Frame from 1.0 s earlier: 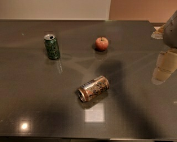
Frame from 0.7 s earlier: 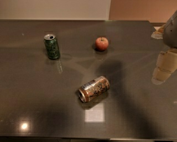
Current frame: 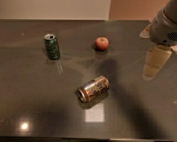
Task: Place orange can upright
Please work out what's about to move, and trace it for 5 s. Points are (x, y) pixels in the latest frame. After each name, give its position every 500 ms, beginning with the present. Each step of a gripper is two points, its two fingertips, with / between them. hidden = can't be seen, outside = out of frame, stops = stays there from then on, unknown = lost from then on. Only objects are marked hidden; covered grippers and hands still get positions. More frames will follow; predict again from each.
orange can: (94, 89) (94, 89) (94, 89) (94, 89) (94, 89) (94, 89) (95, 91) (97, 92) (97, 91) (97, 84) (97, 76)
robot gripper: (147, 78)/(141, 35) (132, 80)/(123, 40) (120, 84)/(108, 46) (112, 98)/(93, 57) (107, 107)/(84, 66) (102, 112)/(79, 74) (100, 109)/(83, 80) (97, 106)/(86, 87) (95, 102)/(87, 85) (94, 94)/(87, 78) (93, 83)/(86, 69)

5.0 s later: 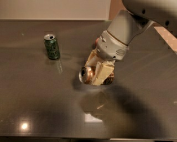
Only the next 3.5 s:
orange can: (97, 76) (95, 72) (97, 71) (100, 70) (102, 71) (105, 73) (107, 73) (108, 73)
robot gripper: (93, 83)/(86, 69) (91, 79)/(87, 65) (94, 76)/(92, 63) (97, 75)/(96, 62) (100, 75)/(100, 62) (102, 77)/(103, 63) (104, 78)/(105, 64) (106, 78)/(107, 65)

